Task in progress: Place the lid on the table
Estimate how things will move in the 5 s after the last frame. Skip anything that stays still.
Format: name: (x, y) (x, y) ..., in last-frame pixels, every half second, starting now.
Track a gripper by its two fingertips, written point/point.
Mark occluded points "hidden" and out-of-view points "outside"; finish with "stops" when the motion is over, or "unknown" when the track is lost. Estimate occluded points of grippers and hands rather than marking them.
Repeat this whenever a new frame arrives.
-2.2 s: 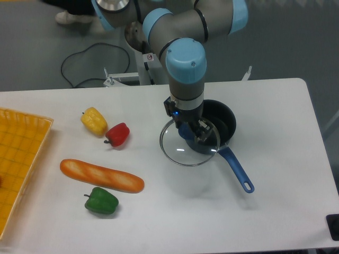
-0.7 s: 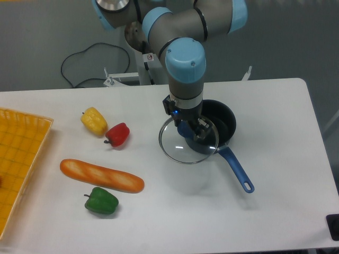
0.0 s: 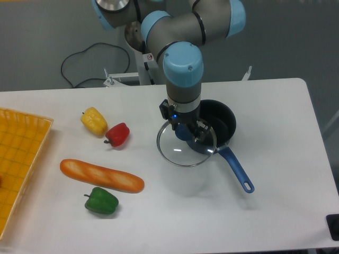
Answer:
glass lid with blue knob: (186, 142) (181, 149) (176, 156) (174, 161) (171, 167) (170, 171) (170, 174) (171, 177) (173, 179) stops
gripper: (191, 138)/(178, 131) (188, 145)/(174, 139) (183, 150)/(168, 146) (178, 158)/(163, 154) (178, 161)/(163, 157) (176, 166)/(161, 162) (176, 168)/(162, 165) (177, 172)/(163, 169) (180, 174)/(165, 171) stops

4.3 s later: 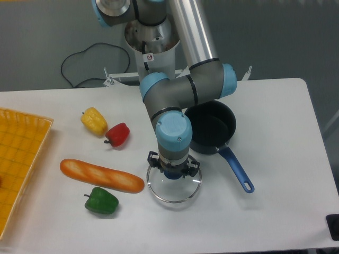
gripper: (181, 175)/(167, 172) (180, 176)/(166, 173) (180, 177)/(166, 173) (180, 177)/(165, 174) (180, 178)/(165, 174) (179, 179)/(164, 175) (179, 179)/(164, 175) (179, 179)/(164, 175) (179, 179)/(163, 175) (179, 179)/(163, 175) (182, 181)/(160, 175)

